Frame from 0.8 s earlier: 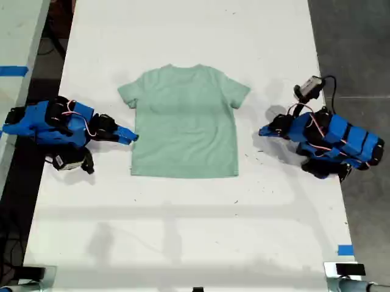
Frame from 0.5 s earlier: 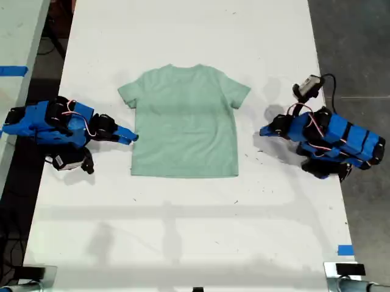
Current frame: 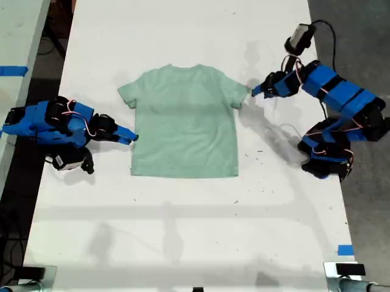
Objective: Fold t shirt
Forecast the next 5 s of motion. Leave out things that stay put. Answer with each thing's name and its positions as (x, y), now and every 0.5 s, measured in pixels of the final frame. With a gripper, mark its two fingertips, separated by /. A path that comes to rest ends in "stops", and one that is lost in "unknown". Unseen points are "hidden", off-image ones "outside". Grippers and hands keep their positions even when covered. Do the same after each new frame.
robot's left gripper: (133, 141)/(136, 140) (133, 141)/(136, 140) (133, 141)/(136, 140) (133, 141)/(136, 140) (133, 141)/(136, 140) (133, 141)/(136, 140) (133, 137)/(136, 135) (136, 141)/(138, 140) (140, 126)/(141, 125) (133, 122)/(134, 122) (134, 124)/(135, 124)
robot's right gripper: (267, 95)/(260, 92) (251, 89)/(245, 87) (244, 79)/(243, 79) (197, 90)/(196, 90) (216, 80)/(211, 81) (261, 119)/(260, 119) (263, 130)/(262, 130) stops

